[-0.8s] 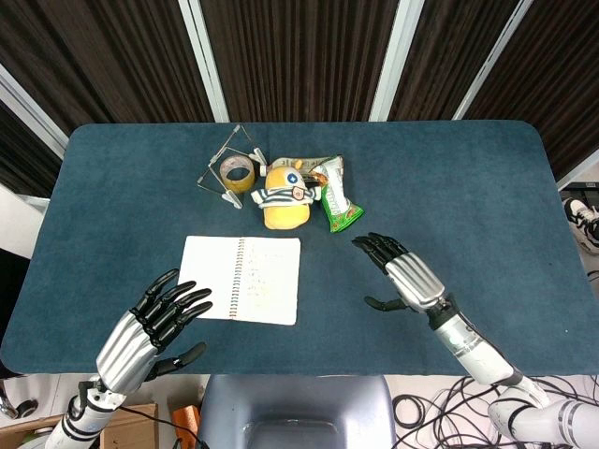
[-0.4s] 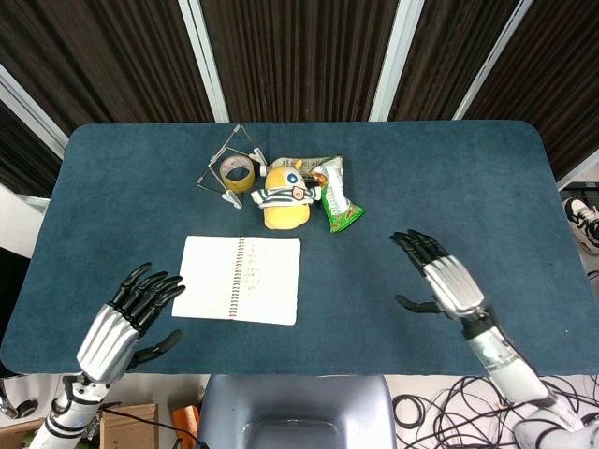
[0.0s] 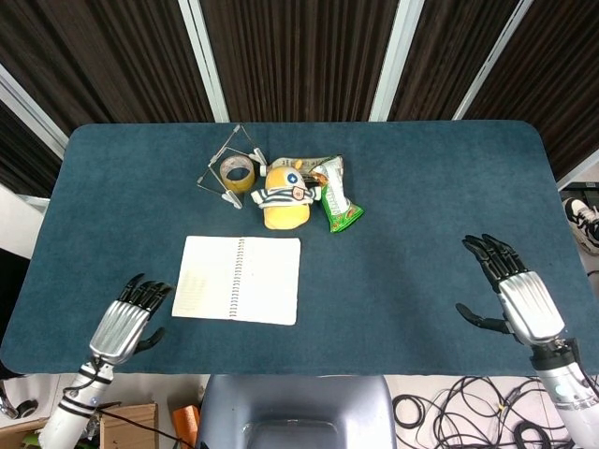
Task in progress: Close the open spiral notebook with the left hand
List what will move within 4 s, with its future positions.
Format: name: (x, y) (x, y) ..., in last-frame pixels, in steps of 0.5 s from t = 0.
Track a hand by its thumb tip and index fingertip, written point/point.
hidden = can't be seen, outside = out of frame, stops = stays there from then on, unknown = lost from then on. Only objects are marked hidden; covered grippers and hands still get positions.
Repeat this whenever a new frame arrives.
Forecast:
spiral notebook with tan cover: (238, 280) (238, 280) (238, 279) (240, 278) (242, 274) (243, 270) (249, 275) (265, 280) (269, 284)
left robot hand: (164, 329)/(172, 288) (179, 326)/(195, 286) (190, 321)/(203, 282) (198, 314)/(207, 280) (203, 307)/(211, 279) (207, 298)/(213, 278) (224, 312)/(225, 295) (256, 315)/(271, 301) (251, 303)/(266, 270)
right robot hand: (458, 306)/(463, 241) (446, 307)/(449, 244) (446, 308)/(450, 246) (448, 309)/(453, 246) (450, 309)/(455, 246) (452, 310)/(457, 247) (454, 311)/(459, 248) (455, 311)/(461, 248) (462, 313)/(468, 250)

